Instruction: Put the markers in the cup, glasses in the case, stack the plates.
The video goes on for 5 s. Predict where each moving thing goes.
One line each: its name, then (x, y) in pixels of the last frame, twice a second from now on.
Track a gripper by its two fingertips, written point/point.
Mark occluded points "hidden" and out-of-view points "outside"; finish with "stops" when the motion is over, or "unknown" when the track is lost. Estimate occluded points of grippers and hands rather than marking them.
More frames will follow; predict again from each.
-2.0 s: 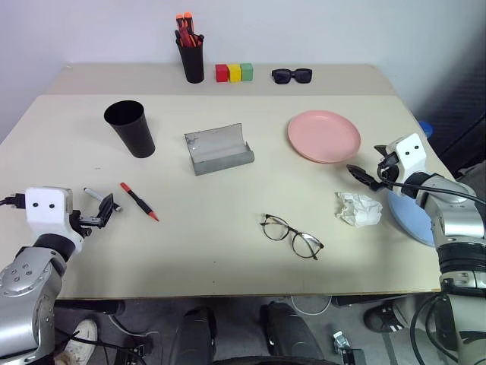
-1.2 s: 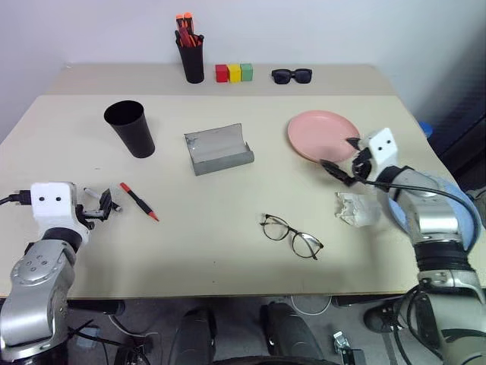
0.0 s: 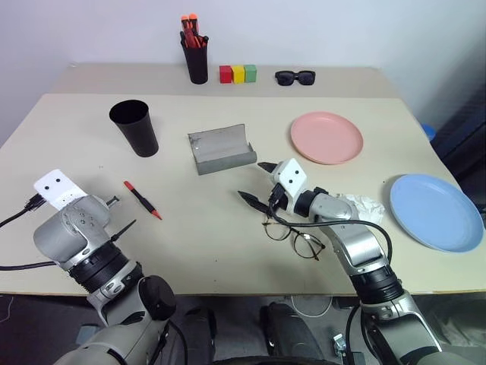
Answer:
white marker: hidden hidden (101, 47) (114, 75) (116, 80) (125, 96) (133, 112) (141, 125) (143, 125) (144, 125) hidden
red and black marker: (143, 200) (142, 200) (138, 201) (141, 200) (141, 200) (143, 199) (144, 198) (147, 197) (130, 176) (88, 70) (124, 71)
left gripper: (96, 205)/(102, 199) (90, 120)/(95, 117) (102, 53)/(107, 52) (113, 80)/(118, 79) (115, 84)/(121, 84) (123, 128)/(131, 122) (131, 171)/(142, 161) (140, 205)/(150, 195) (127, 175)/(132, 171) (85, 68)/(91, 66) (121, 73)/(127, 72)
right gripper: (238, 191)/(257, 163) (234, 175)/(256, 149) (231, 163)/(254, 137) (231, 162)/(257, 137) (226, 162)/(251, 135) (232, 178)/(252, 148) (239, 194)/(253, 161) (243, 210)/(253, 173) (237, 202)/(250, 169) (218, 162)/(243, 138) (217, 158)/(245, 137)

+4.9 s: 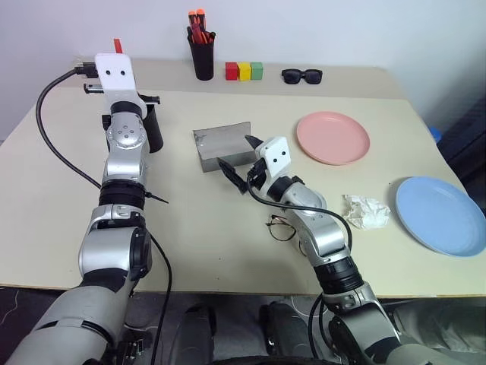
red and black marker: (124, 70) (124, 78) hidden (144, 119) stops
gray glasses case: (226, 148) (226, 148) (229, 147) (227, 147) (228, 149) (230, 157) (232, 184) (237, 190) stops
left gripper: (121, 71)/(127, 71) (121, 78)/(127, 78) (176, 68)/(148, 67) (231, 110)/(192, 99) (239, 168)/(222, 150) (232, 178)/(226, 170) (224, 205)/(221, 200) (230, 211)/(226, 204) (238, 213)/(234, 186) (254, 224)/(247, 186) (254, 249)/(246, 208)
right gripper: (216, 157)/(245, 136) (219, 159)/(247, 138) (243, 161)/(267, 135) (275, 170)/(297, 140) (311, 194)/(334, 163) (315, 203)/(338, 174) (306, 211)/(327, 180) (301, 212)/(321, 181) (301, 215)/(320, 183) (301, 244)/(311, 205) (298, 242)/(307, 223)

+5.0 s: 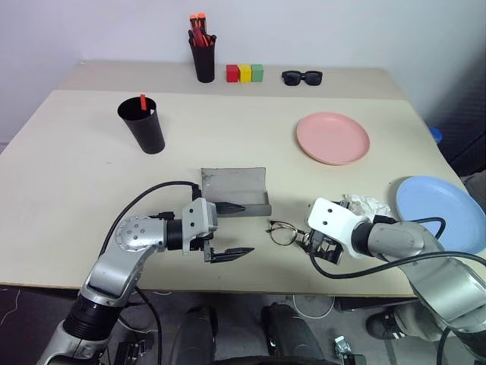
gray glasses case: (235, 192) (235, 192) (231, 193) (228, 194) (229, 195) (229, 195) (233, 195) (234, 197) (233, 206) (234, 217) (233, 217)
thin-framed eyeglasses: (300, 239) (301, 233) (279, 189) (245, 173) (238, 188) (231, 203) (232, 202) (232, 202) (232, 203) hidden hidden
left gripper: (254, 249)/(246, 208) (249, 243)/(241, 204) (220, 222)/(206, 188) (197, 216)/(178, 186) (191, 217)/(170, 188) (185, 217)/(163, 191) (204, 161)/(200, 154) (223, 164)/(221, 161) (226, 185)/(223, 182) (220, 204)/(218, 201) (222, 199)/(219, 196)
right gripper: (298, 242)/(307, 223) (301, 234)/(304, 229) (277, 187)/(280, 183) (245, 169)/(248, 166) (239, 186)/(241, 182) (232, 203)/(235, 198) (255, 207)/(269, 175) (278, 209)/(300, 179) (286, 208)/(310, 179) (288, 195)/(309, 168) (307, 177)/(318, 161)

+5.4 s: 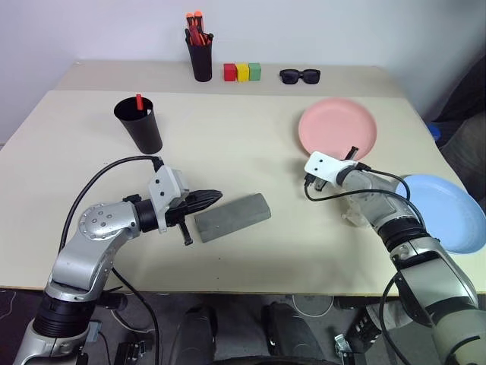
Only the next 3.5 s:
pink plate: (337, 131) (402, 138) (430, 190) (443, 212) (443, 212) (441, 211) (439, 210) (443, 213)
crumpled white tissue: (364, 211) (368, 212) (366, 211) (366, 211) (380, 197) (409, 195) (431, 201) (437, 202)
left gripper: (222, 195)/(220, 192) (247, 202)/(245, 199) (253, 206)/(251, 202) (254, 205)/(253, 202) (254, 203)/(252, 200) (253, 197)/(251, 194) (213, 183)/(210, 181) (146, 172)/(142, 170)
right gripper: (322, 162)/(325, 155) (377, 174)/(382, 167) (390, 208)/(411, 187) (367, 226)/(391, 201) (369, 212)/(383, 197) (397, 201)/(407, 193) (374, 188)/(392, 173) (314, 168)/(339, 146)

